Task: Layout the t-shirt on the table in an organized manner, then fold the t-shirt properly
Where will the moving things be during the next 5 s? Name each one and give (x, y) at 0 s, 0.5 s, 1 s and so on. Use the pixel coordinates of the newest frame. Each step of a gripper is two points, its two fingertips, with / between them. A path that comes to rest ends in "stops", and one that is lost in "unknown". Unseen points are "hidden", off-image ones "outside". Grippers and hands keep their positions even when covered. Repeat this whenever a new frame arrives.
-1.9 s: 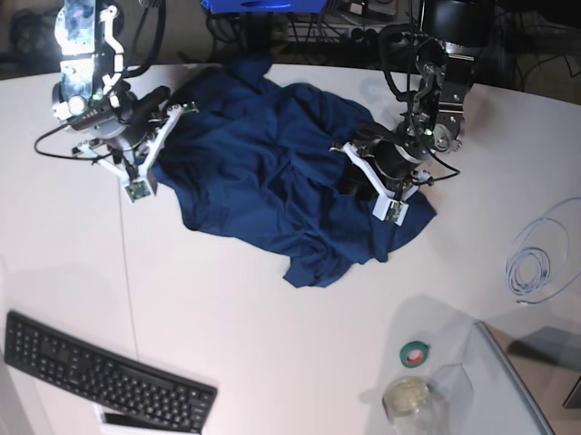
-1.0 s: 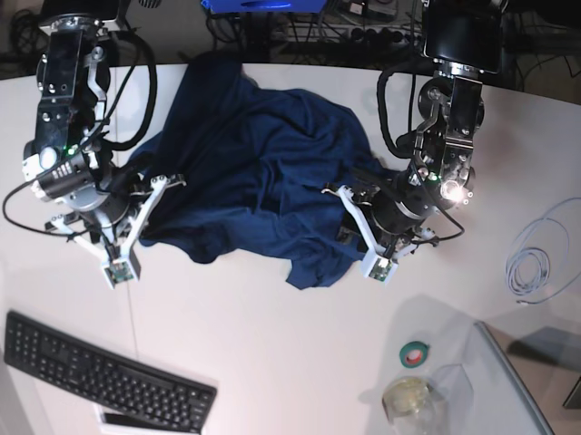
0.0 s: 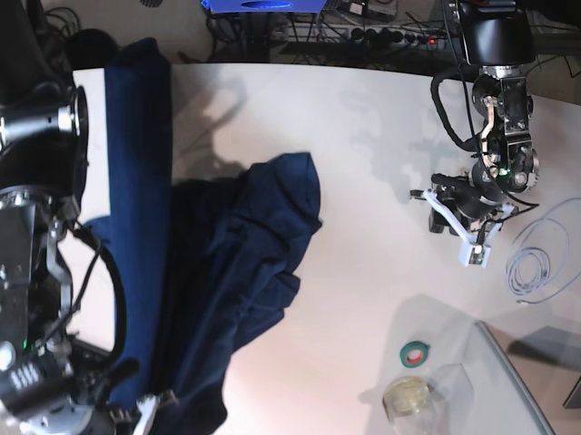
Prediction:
dark blue t-shirt: (195, 263) (195, 284) (198, 295) (202, 295) (202, 295) (202, 295) (202, 295) (204, 286) (210, 263) (213, 238) (215, 233)
robot's left gripper: (447, 229)/(431, 226) (464, 221)/(447, 220) (460, 216)/(444, 215) (458, 220)/(441, 219) (460, 220)/(444, 219) (461, 216)/(444, 215) (464, 209)/(448, 207) (456, 207)/(440, 206) (408, 237)/(392, 234) (508, 225)/(493, 227) (521, 184)/(507, 187)
robot's right gripper: outside outside outside (214, 282)/(212, 284) (136, 220)/(98, 229) (258, 263)/(219, 280) (229, 278)/(204, 287) (235, 290)/(233, 290) (241, 176)/(239, 177) (252, 165)/(217, 182) (247, 319)/(215, 330)

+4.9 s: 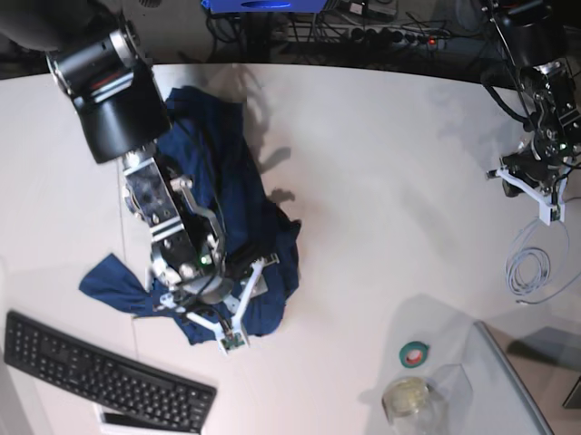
dark blue t-shirt: (213, 231) (223, 238) (249, 249) (248, 252) (245, 252) (245, 252) (238, 254) (234, 251) (222, 247) (220, 242) (218, 240)
robot's left gripper: (522, 189)/(508, 192) (516, 180)/(502, 183) (510, 186)/(496, 188) (479, 199)/(464, 199) (476, 206)/(461, 206) (465, 208)/(450, 208) (458, 202)/(442, 202) (318, 212)/(302, 205) (319, 229)/(304, 225) (390, 242)/(375, 238) (353, 240)/(337, 233)
robot's right gripper: (248, 298)/(216, 309) (221, 300)/(217, 302) (253, 335)/(248, 337) (186, 295)/(154, 304) (264, 186)/(230, 196) (278, 181)/(248, 189) (175, 184)/(173, 184) (115, 194)/(114, 194) (76, 197)/(74, 197) (31, 185)/(30, 185) (22, 203)/outside

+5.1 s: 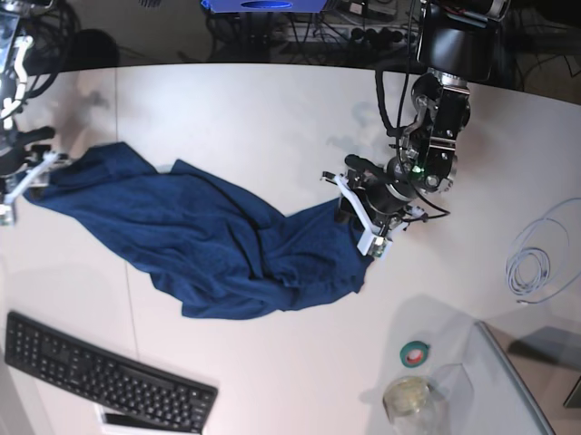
dark blue t-shirt: (217, 240) (217, 240) (218, 239) (223, 232) (227, 222) (231, 210) (231, 207) (231, 206) (231, 206) (234, 203) (246, 194)
robot's left gripper: (354, 226)/(338, 220) (376, 222)/(361, 218) (379, 218)/(364, 213) (392, 219)/(377, 214) (405, 221)/(390, 216) (431, 226)/(415, 222) (525, 188)/(510, 191) (557, 139)/(544, 145) (544, 130)/(531, 136) (544, 131)/(531, 137) (537, 143)/(523, 148)
robot's right gripper: (37, 204)/(10, 203) (202, 191)/(174, 202) (180, 186)/(178, 187) (127, 205)/(125, 205) (54, 190)/(53, 190) (98, 140)/(96, 141) (137, 156)/(113, 169) (341, 181)/(326, 202) (333, 204)/(317, 221) (317, 211)/(311, 219) (347, 194)/(344, 197)

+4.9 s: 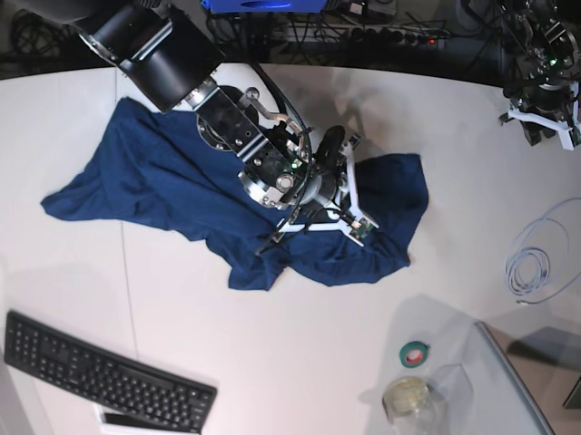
dark blue t-shirt: (245, 196) (250, 188) (250, 188) (250, 188) (250, 188) (253, 184) stops
robot's left gripper: (543, 136)/(530, 141) (513, 173)/(499, 176) (519, 164)/(505, 167) (518, 161)/(504, 165) (518, 161)/(504, 164) (522, 164)/(508, 167) (484, 215)/(468, 218) (358, 255)/(342, 253) (344, 248)/(343, 248) (340, 248)/(340, 248) (334, 263)/(334, 263)
robot's right gripper: (344, 204)/(341, 207) (339, 178)/(332, 185) (336, 173)/(328, 181) (351, 172)/(335, 189) (330, 181)/(327, 183) (348, 148)/(346, 150) (336, 117)/(334, 119) (345, 122)/(329, 141) (357, 133)/(336, 156) (349, 139)/(348, 140) (319, 118)/(319, 119)

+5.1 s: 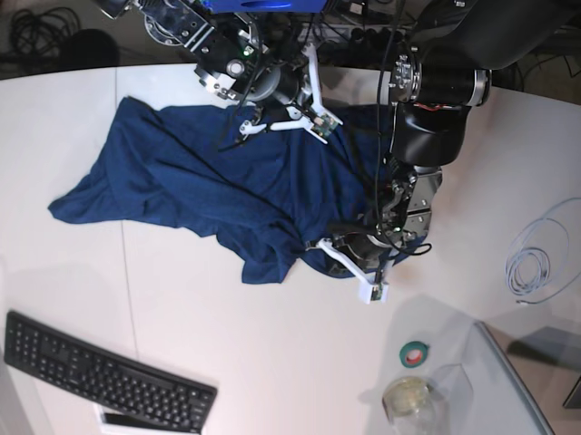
dark blue t-shirt: (255, 181) (255, 179) (255, 205) (255, 233) (248, 252) (247, 254) (247, 254) (247, 254) (247, 254) (247, 251) (264, 227)
robot's left gripper: (333, 263)/(332, 263) (329, 275)/(329, 275) (383, 184)/(383, 184) (384, 221)/(384, 221) (376, 260)/(376, 260) (323, 229)/(309, 228) (321, 224)/(285, 224) (333, 231)/(302, 243) (316, 226)/(313, 227) (348, 239)/(347, 240) (413, 160)/(412, 160)
robot's right gripper: (314, 112)/(314, 113) (317, 77)/(308, 91) (255, 187)/(239, 198) (273, 238)/(258, 246) (234, 261)/(216, 269) (212, 233)/(193, 240) (165, 213)/(146, 218) (164, 214)/(145, 219) (164, 200)/(146, 204) (165, 207)/(147, 212) (171, 219)/(153, 223)

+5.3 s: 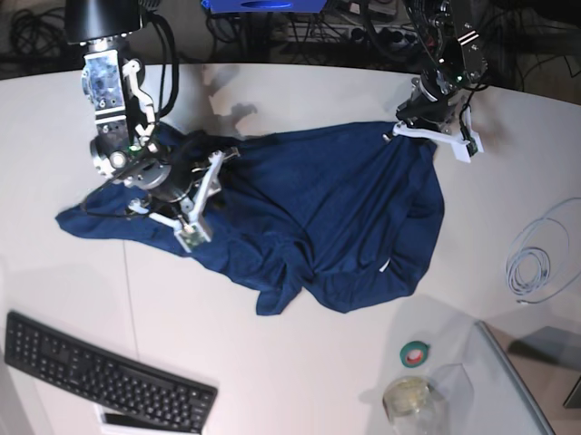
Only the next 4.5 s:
dark blue t-shirt: (279, 211) (278, 209) (277, 207) (270, 210) (262, 213) (257, 204) (260, 192) (261, 188) (264, 188) (259, 191)
robot's left gripper: (414, 139)/(414, 140) (428, 171)/(427, 171) (428, 155)/(427, 156) (429, 156)/(428, 156) (456, 245)/(455, 246) (449, 231)/(448, 231) (428, 151)/(427, 152) stops
robot's right gripper: (223, 209)/(205, 218) (283, 245)/(264, 256) (148, 187)/(112, 185) (134, 170)/(132, 170) (53, 200)/(51, 199) (51, 173)/(50, 172) (103, 136)/(99, 134) (160, 163)/(133, 172) (145, 183)/(144, 184) (12, 173)/(11, 173)

